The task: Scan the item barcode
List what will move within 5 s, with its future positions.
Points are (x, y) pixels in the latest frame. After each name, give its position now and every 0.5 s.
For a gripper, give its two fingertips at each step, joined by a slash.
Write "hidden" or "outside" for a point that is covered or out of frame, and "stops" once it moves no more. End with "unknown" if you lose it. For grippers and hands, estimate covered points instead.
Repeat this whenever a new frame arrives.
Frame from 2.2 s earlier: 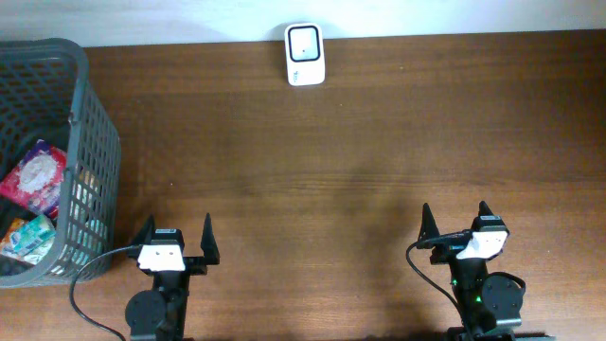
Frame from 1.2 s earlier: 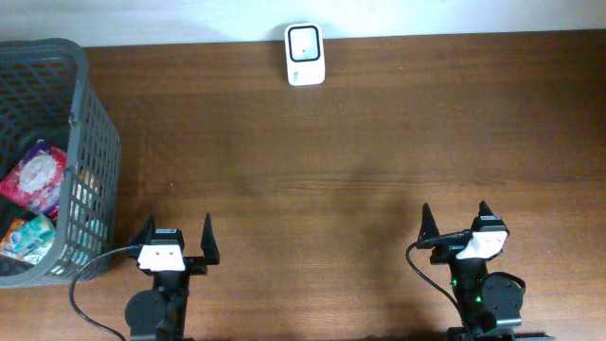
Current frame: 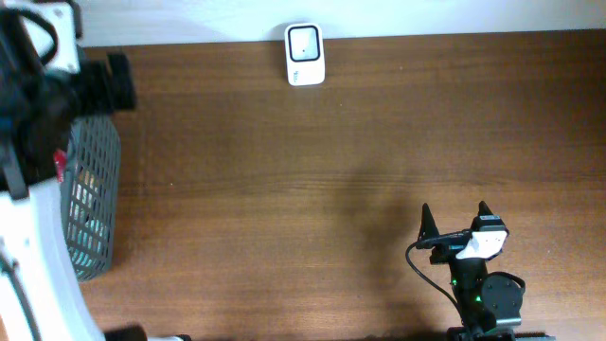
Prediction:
red and purple packet: (36, 177) (36, 177) (36, 177) (10, 145) (133, 148) (295, 161) (328, 164) stops
white tube with gold cap: (64, 225) (64, 225) (64, 225) (64, 225) (64, 225) (64, 225) (64, 225) (64, 225) (69, 209) (77, 197) (81, 191)
small teal tissue pack: hidden (32, 234) (32, 234) (32, 234) (32, 234) (32, 234) (32, 234) hidden hidden hidden (52, 194)
small orange tissue pack: hidden hidden hidden (14, 238) (14, 238) (14, 238) (14, 238) hidden hidden hidden (30, 224)
robot's left gripper: (63, 75)/(133, 70) outside/(30, 158) (47, 174)/(82, 157) (35, 137)/(36, 137) (208, 63)/(209, 62) (314, 147)/(356, 153) outside/(27, 88) (53, 234)/(92, 205) (63, 222)/(83, 211) (92, 173)/(114, 165) (87, 178)/(115, 183)

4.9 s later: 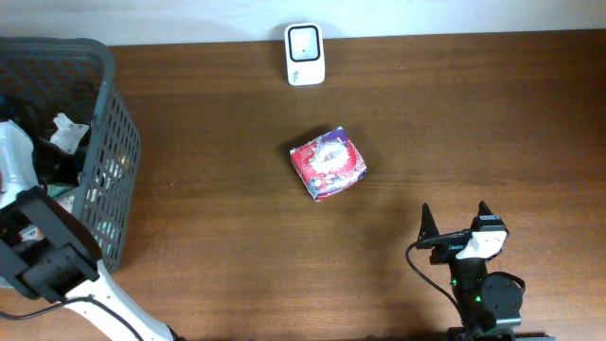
red and purple packet: (328, 164) (328, 164) (328, 164) (328, 164) (340, 165) stops
white tube with gold cap: (83, 191) (72, 191) (67, 89) (230, 141) (287, 171) (292, 174) stops
small teal tissue pack: (53, 193) (47, 197) (43, 188) (43, 187) (43, 187) (43, 187) (43, 187) hidden hidden hidden hidden
robot's left gripper: (74, 179)/(105, 183) (81, 184)/(84, 184) outside (260, 115)/(260, 115) (297, 160)/(311, 159) (42, 57)/(93, 30) (57, 195)/(87, 152) (96, 236)/(123, 198) (70, 202)/(88, 182) (46, 194)/(78, 184) (56, 182)/(60, 181)

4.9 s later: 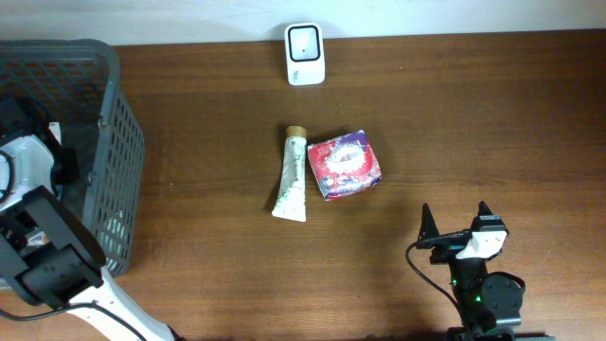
small teal tissue pack: hidden hidden (134, 75) (266, 169) stops
small orange tissue pack: (37, 227) hidden hidden (37, 227) hidden hidden hidden (56, 189) (126, 107) (272, 165) (271, 163)
robot's left gripper: (45, 181)/(67, 178) (34, 105)/(34, 105) (191, 68)/(191, 68) (271, 158)/(271, 158) (112, 63)/(172, 43) (42, 202)/(84, 194) (29, 226)/(65, 222) (58, 175)/(58, 175) (216, 115)/(216, 115) (258, 156)/(286, 155) (76, 95)/(137, 74)

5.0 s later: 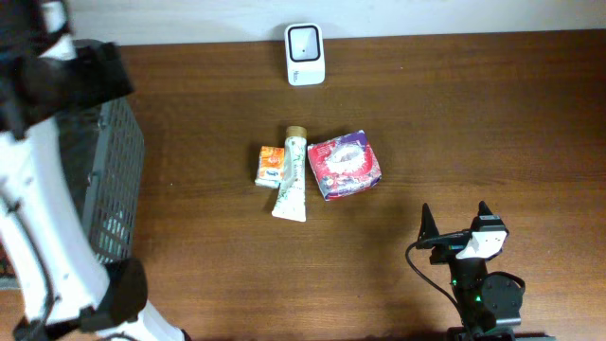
mint green soft pouch: hidden hidden hidden (11, 90) (271, 135) (255, 180) (249, 198) stops
robot's left gripper: (76, 95)/(137, 74) (74, 248)/(111, 214) (91, 257)/(105, 247) outside (262, 133)/(262, 133) (247, 196)/(277, 185) (145, 156)/(199, 136) stops
robot's right gripper: (427, 205)/(476, 202) (427, 205)/(476, 202) (427, 205)/(476, 202) (427, 205)/(476, 202) (427, 205)/(475, 202) (427, 205)/(476, 202) (420, 203)/(467, 192) (425, 154)/(482, 133) (359, 148)/(386, 158) (374, 160)/(375, 160) (302, 158)/(345, 149)

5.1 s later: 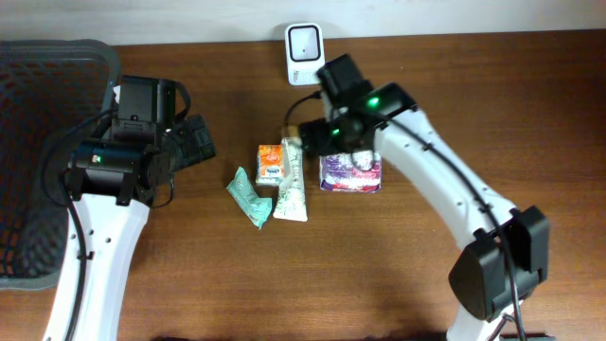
red and purple packet: (350, 163) (347, 147) (337, 107) (360, 102) (438, 157) (374, 130) (337, 77) (332, 36) (417, 66) (501, 97) (569, 122)
robot's right gripper: (305, 148)/(348, 140) (358, 157)/(383, 166) (347, 120)/(347, 120) (357, 109)/(357, 109) (436, 177)/(446, 177) (398, 123)/(438, 134) (328, 60)/(328, 61) (343, 34)/(343, 34) (574, 82)/(580, 119) (379, 103)/(399, 112) (295, 169)/(310, 168)

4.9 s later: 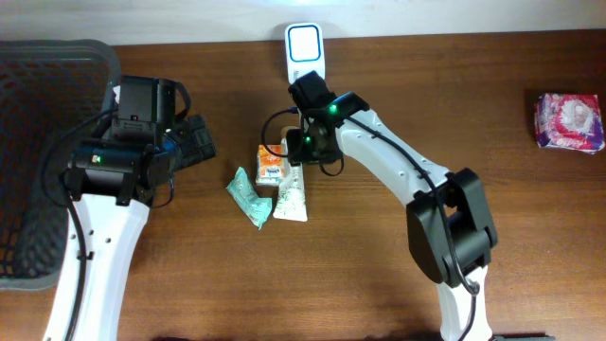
white tube with gold cap: (292, 174) (336, 174) (355, 174) (362, 179) (371, 186) (342, 164) (304, 134) (304, 134) (413, 174) (373, 158) (353, 139)
robot's right gripper: (288, 158)/(308, 156) (353, 171)/(369, 170) (331, 177)/(362, 169) (357, 170)/(357, 170) (365, 176)/(377, 182) (368, 192)/(389, 193) (306, 144)/(306, 144) (303, 143)/(303, 143) (410, 170)/(416, 170) (384, 153)/(412, 154) (308, 56)/(308, 56)

